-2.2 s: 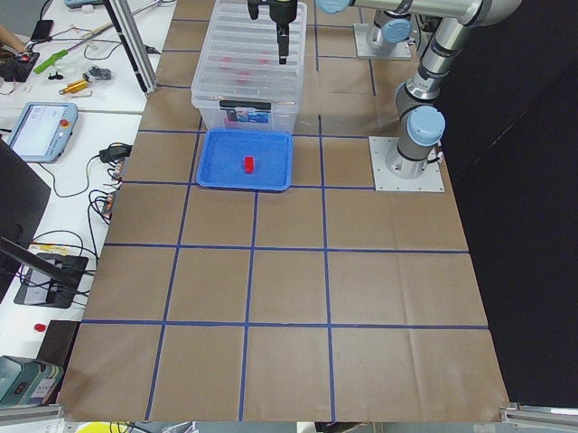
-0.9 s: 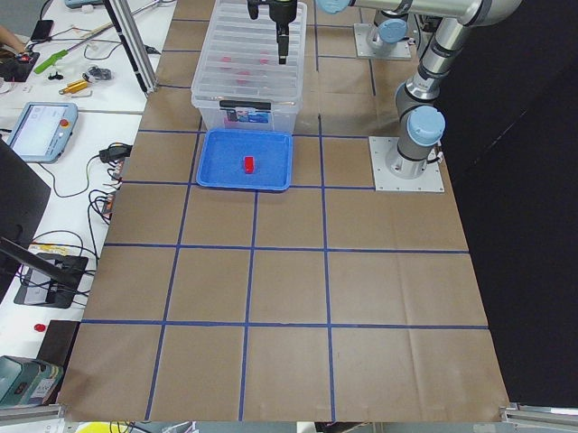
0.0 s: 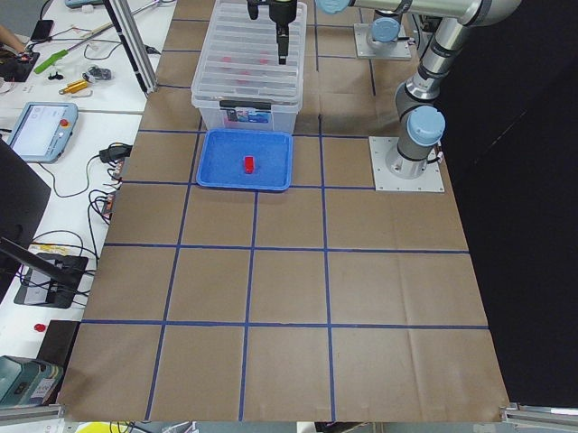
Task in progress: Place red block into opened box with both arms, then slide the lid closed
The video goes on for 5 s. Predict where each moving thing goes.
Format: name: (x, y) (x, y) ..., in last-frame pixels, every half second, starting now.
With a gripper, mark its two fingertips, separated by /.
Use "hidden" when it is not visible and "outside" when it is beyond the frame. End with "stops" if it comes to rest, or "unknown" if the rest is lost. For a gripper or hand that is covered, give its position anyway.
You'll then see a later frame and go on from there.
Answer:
red block: (248, 164) (248, 164) (248, 164) (248, 164) (248, 164) (248, 164) (248, 164) (248, 164) (249, 152) (249, 137) (250, 123)
translucent ribbed box lid: (253, 44) (254, 37) (256, 23) (258, 16) (258, 13) stops
robot's left gripper: (282, 65)/(281, 47) (282, 65)/(282, 47) (275, 68)/(288, 52) (267, 81)/(290, 71) (256, 96)/(283, 91) (242, 121)/(269, 118) (236, 143)/(260, 142) (240, 158)/(262, 156) (245, 163)/(262, 161) (245, 158)/(254, 157) (247, 122)/(256, 121)
robot's right gripper: (282, 8)/outside (280, 2)/outside outside outside outside outside outside outside outside stops

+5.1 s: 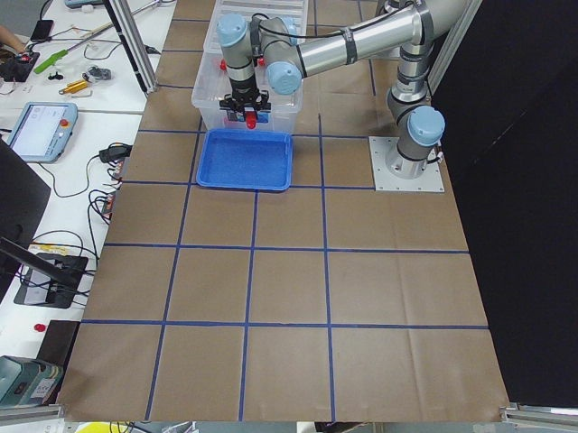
red block: (250, 119) (257, 100) (261, 87) hidden hidden hidden hidden hidden hidden hidden hidden
translucent ribbed box lid: (259, 10) (259, 10) (259, 10) (259, 10) (259, 10) (259, 10) (259, 11) (259, 11) (258, 13) (257, 22) (254, 35)
robot's left gripper: (249, 110)/(258, 109) (255, 84)/(264, 83) (261, 94)/(269, 93) (261, 106)/(269, 105) (256, 103)/(272, 102) (259, 80)/(282, 76) (266, 69)/(290, 61) (268, 69)/(283, 55) (266, 68)/(269, 51) stops

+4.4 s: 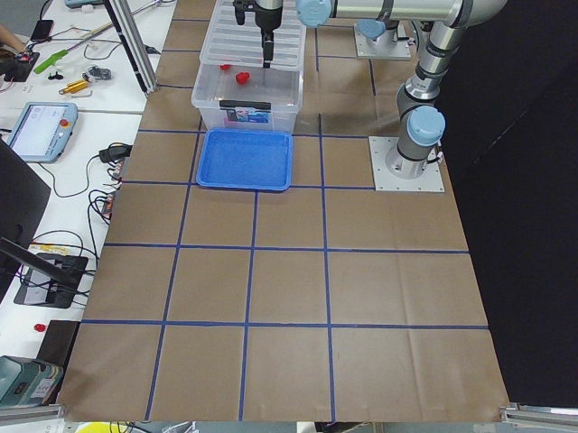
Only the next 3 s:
translucent ribbed box lid: (257, 20) (255, 34) (254, 40) (253, 43) stops
robot's right gripper: outside outside (280, 4)/outside outside outside stops

